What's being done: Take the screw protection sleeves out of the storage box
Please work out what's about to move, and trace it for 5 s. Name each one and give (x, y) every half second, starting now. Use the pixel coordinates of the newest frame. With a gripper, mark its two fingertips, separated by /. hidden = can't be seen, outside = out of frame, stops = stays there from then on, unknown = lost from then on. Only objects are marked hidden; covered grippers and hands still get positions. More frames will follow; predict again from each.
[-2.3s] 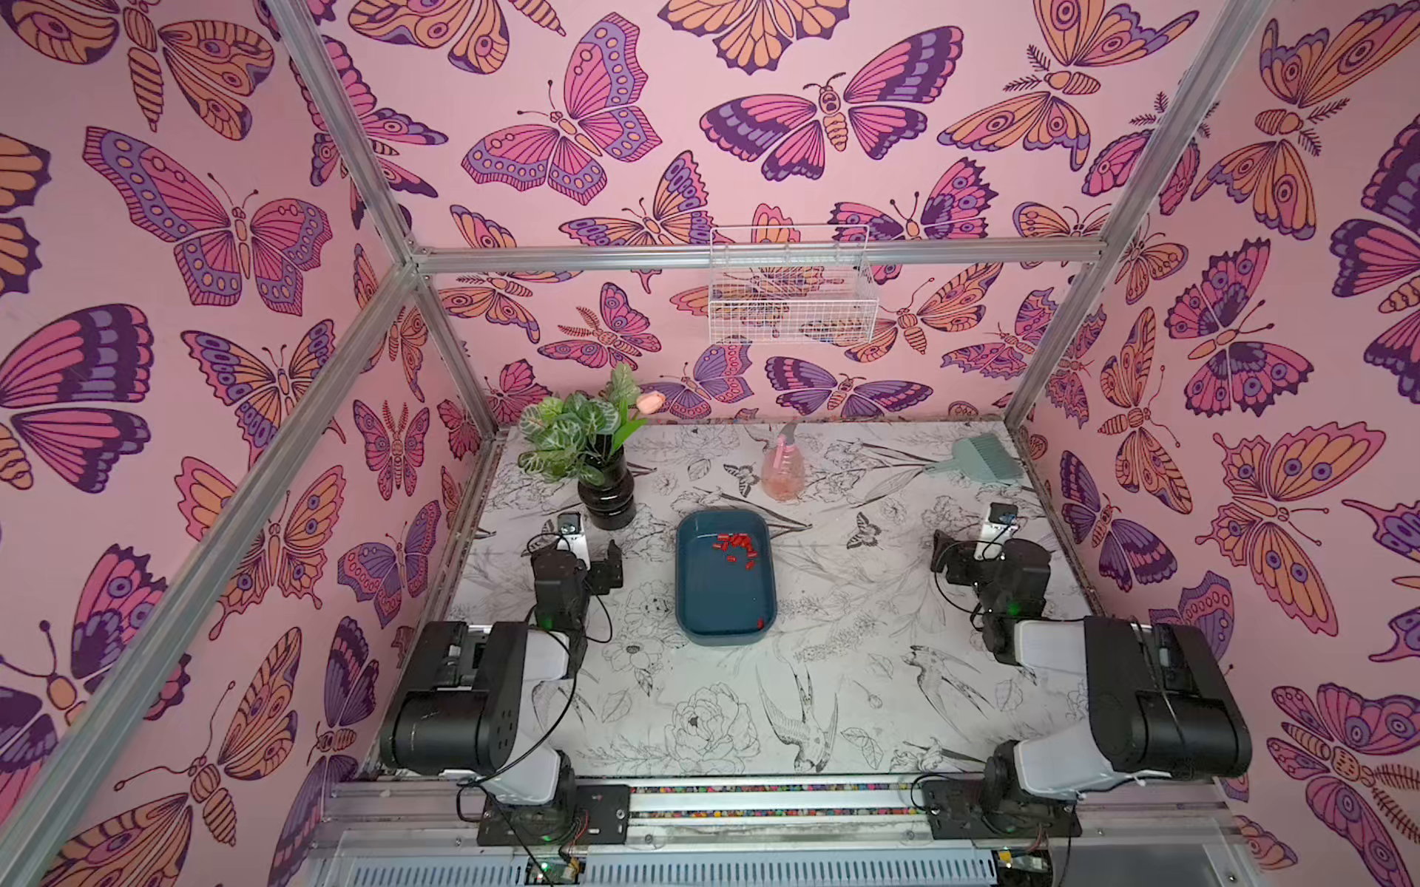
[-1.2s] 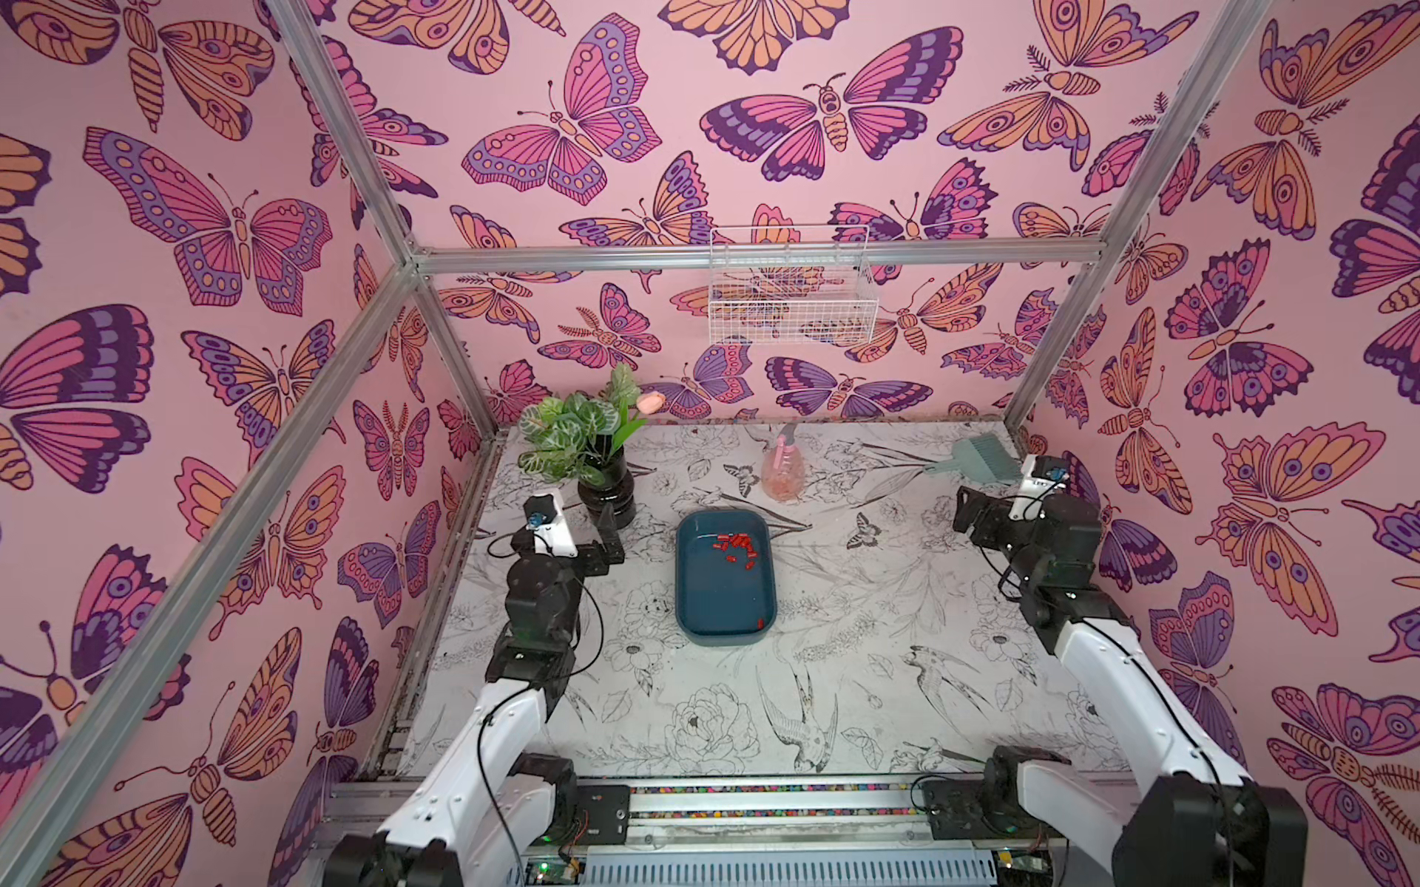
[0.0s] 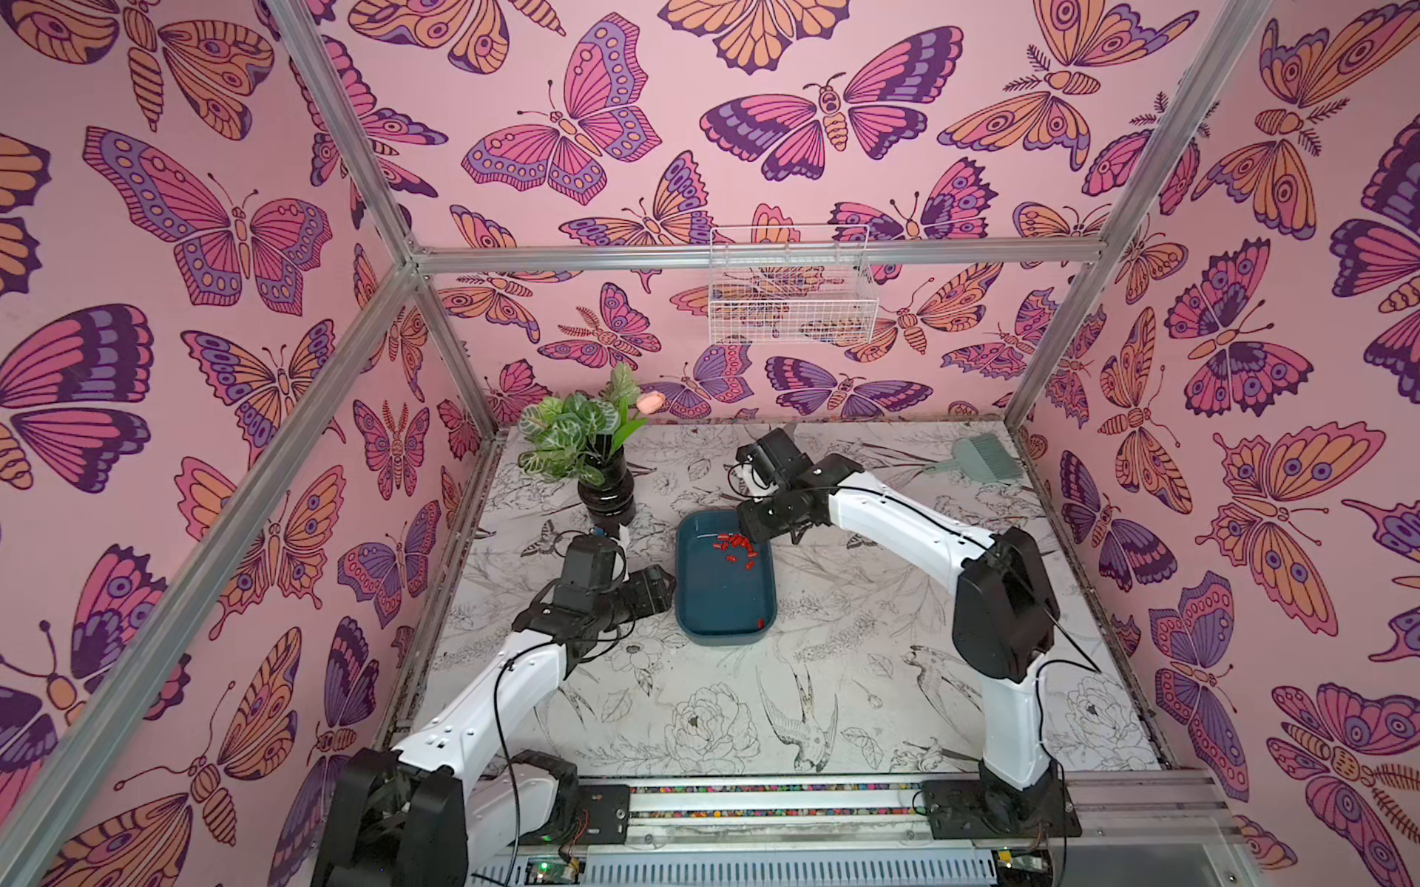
robot's right gripper: (741, 529)/(761, 522) (732, 544)/(749, 537) (727, 561)/(741, 554) (722, 562)/(736, 555) (723, 562)/(735, 556) (725, 560)/(733, 557) (731, 550)/(739, 547) (753, 542)/(762, 538) (807, 547)/(817, 545) (816, 550)/(827, 548) (810, 567)/(820, 565)

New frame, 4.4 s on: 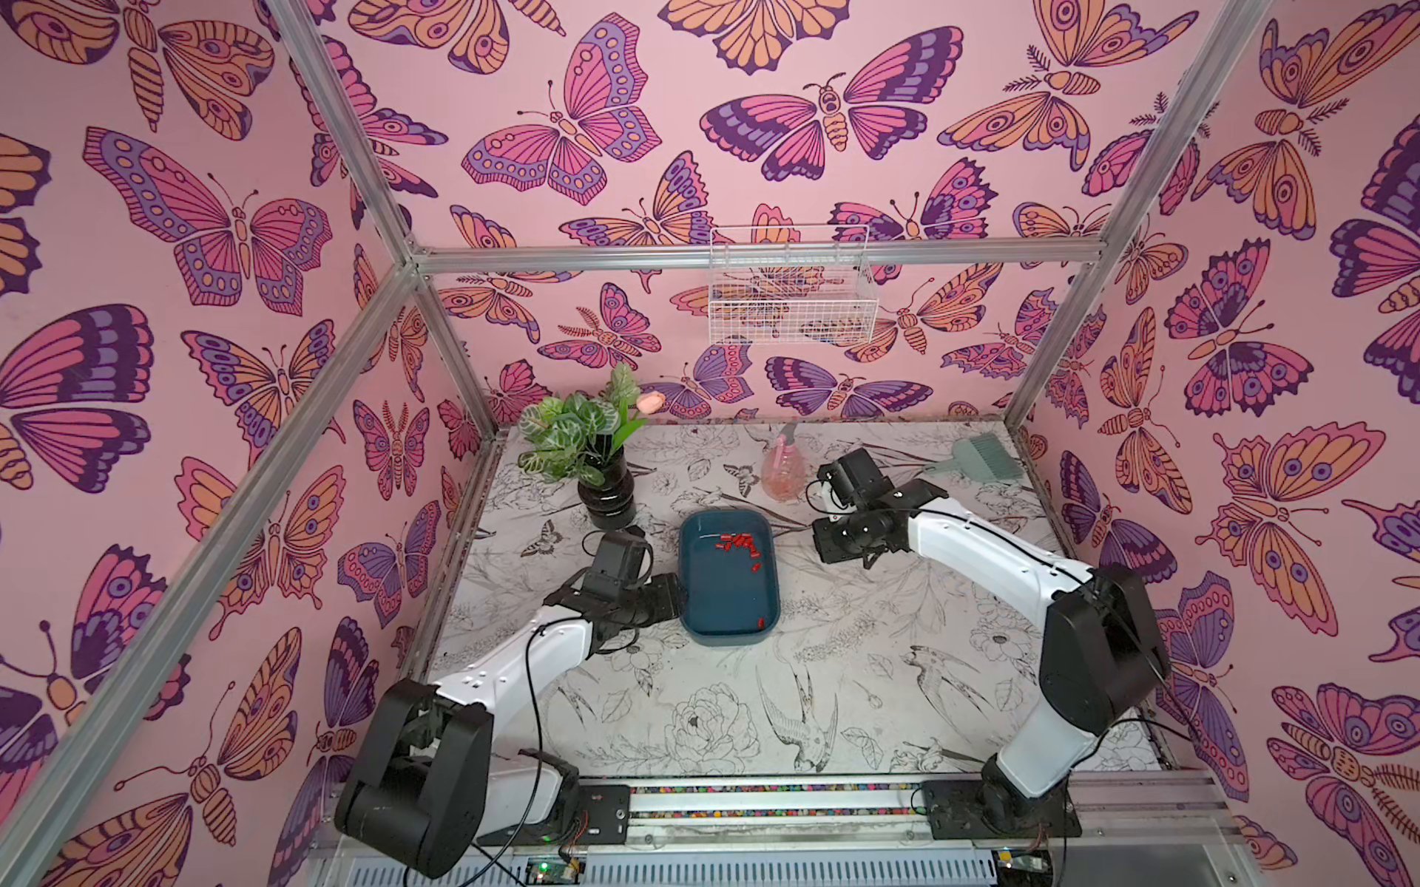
robot's left gripper: (659, 602)/(687, 595) (661, 599)/(689, 591) (662, 596)/(689, 588) (663, 596)/(690, 589) (666, 592)/(692, 585) (705, 577)/(726, 573) (727, 570)/(747, 570) (748, 560)/(762, 562) stops
robot's right gripper: (819, 548)/(829, 547) (811, 564)/(821, 563) (808, 573)/(817, 572) (805, 574)/(816, 572) (803, 569)/(823, 567) (838, 550)/(860, 547) (875, 589)/(896, 585) (887, 591)/(907, 588) stops

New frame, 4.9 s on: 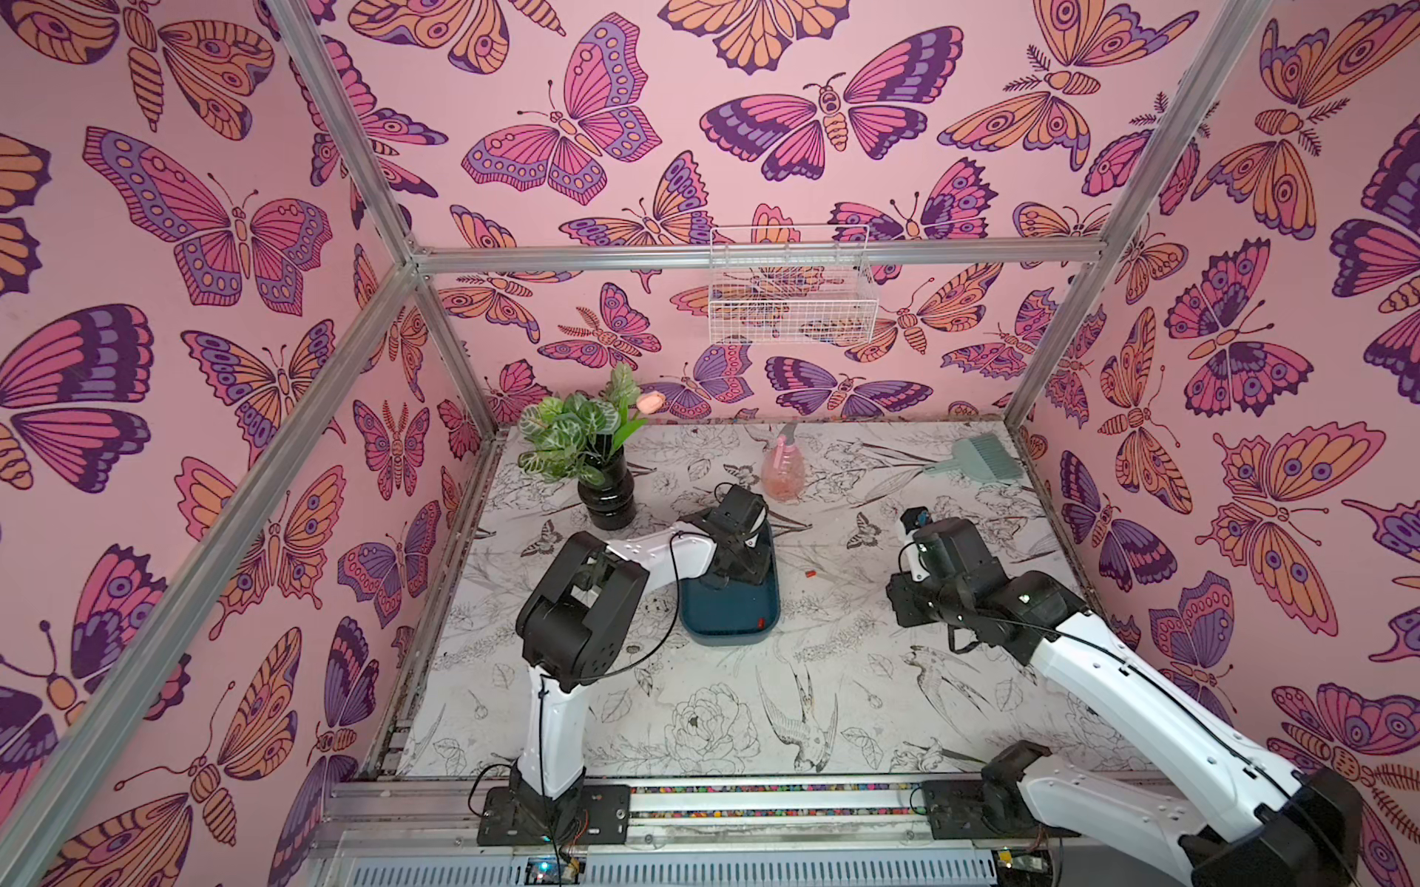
robot's left gripper: (750, 568)/(764, 571) (755, 567)/(764, 569) (757, 567)/(761, 568) (758, 551)/(762, 552) (772, 547)/(776, 548) (812, 551)/(817, 553) (829, 558)/(834, 560) (830, 568)/(834, 570) (827, 576)/(831, 578) stops

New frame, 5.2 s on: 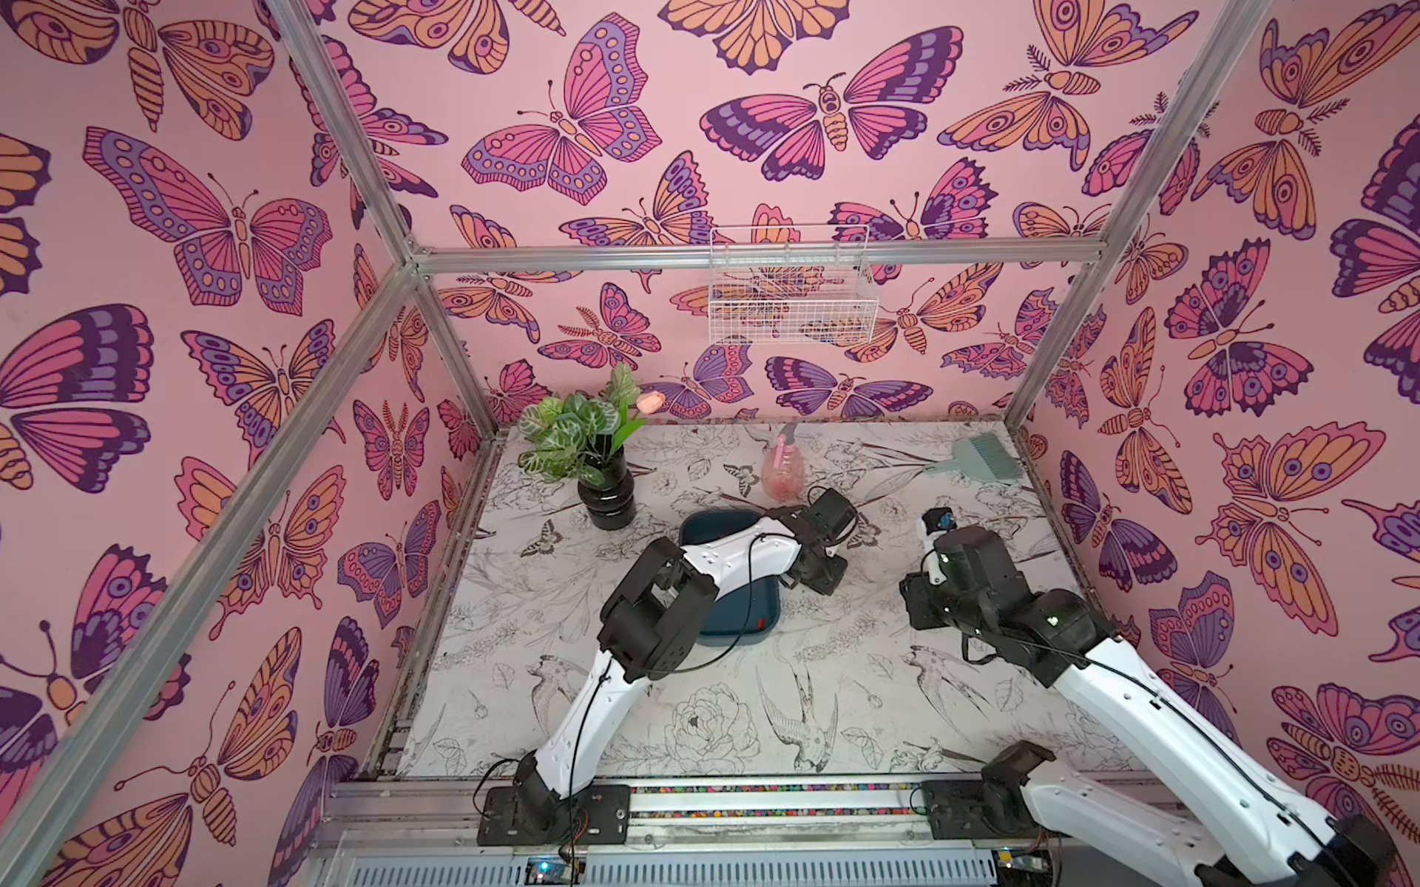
robot's left gripper: (818, 576)/(832, 583) (828, 561)/(844, 570) (810, 540)/(829, 549) (720, 571)/(743, 577) (658, 583)/(680, 581) (667, 588)/(687, 584) (668, 588)/(687, 581) (678, 596)/(695, 588) stops
robot's right gripper: (901, 587)/(923, 585) (901, 587)/(924, 584) (900, 588)/(923, 586) (866, 586)/(888, 584) (794, 536)/(811, 535) (748, 512)/(764, 510) (725, 510)/(741, 506) (712, 532)/(726, 527) stops

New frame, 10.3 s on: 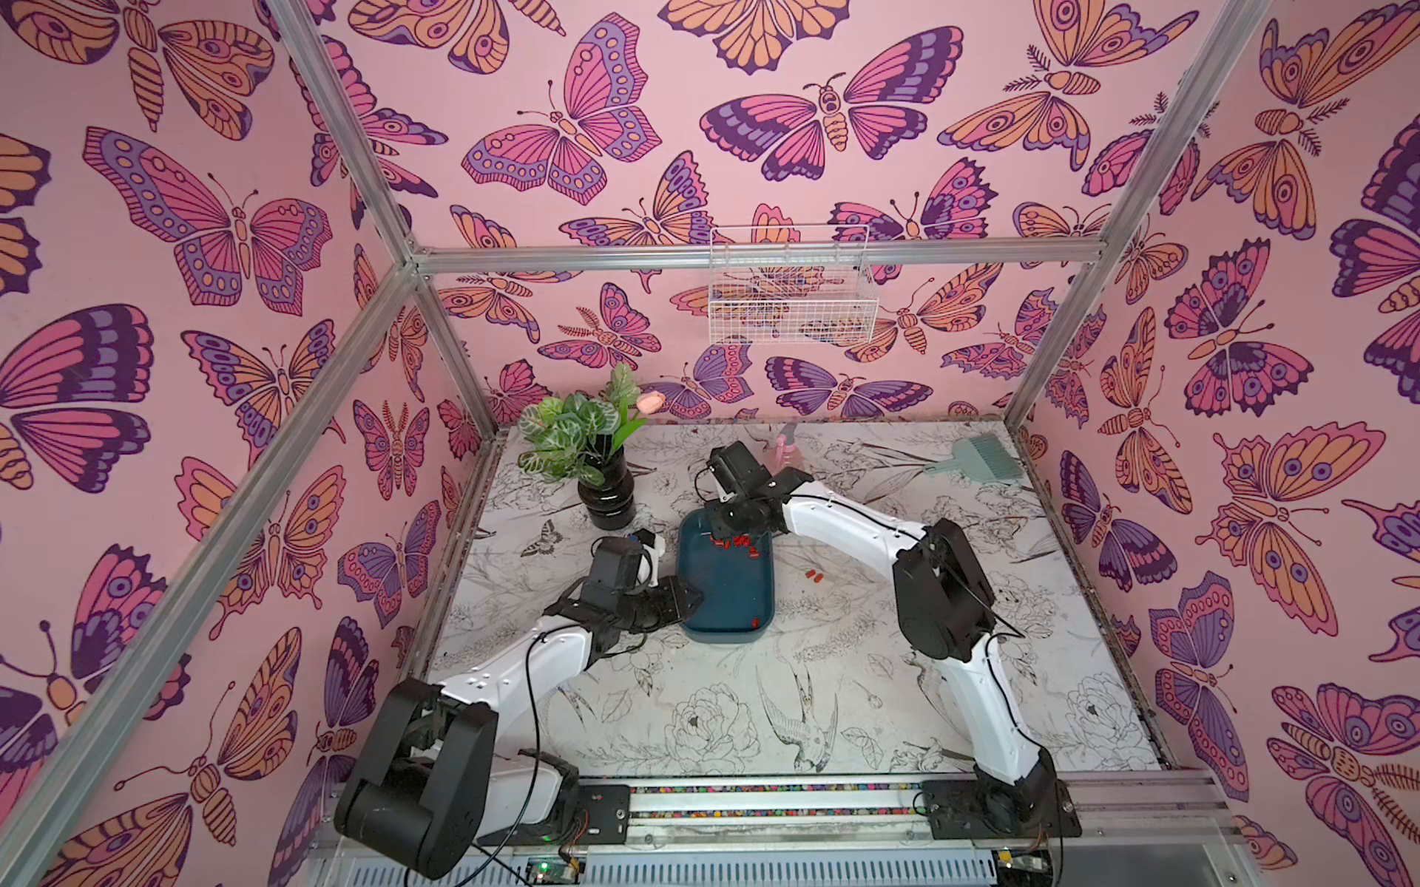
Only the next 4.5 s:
robot's right gripper: (711, 523)/(723, 520) (710, 538)/(724, 534) (705, 540)/(724, 536) (705, 537)/(721, 534) (710, 536)/(718, 534) (712, 536)/(718, 534) (717, 516)/(721, 515) (744, 526)/(747, 525) (807, 545)/(809, 545) (843, 568)/(845, 568)

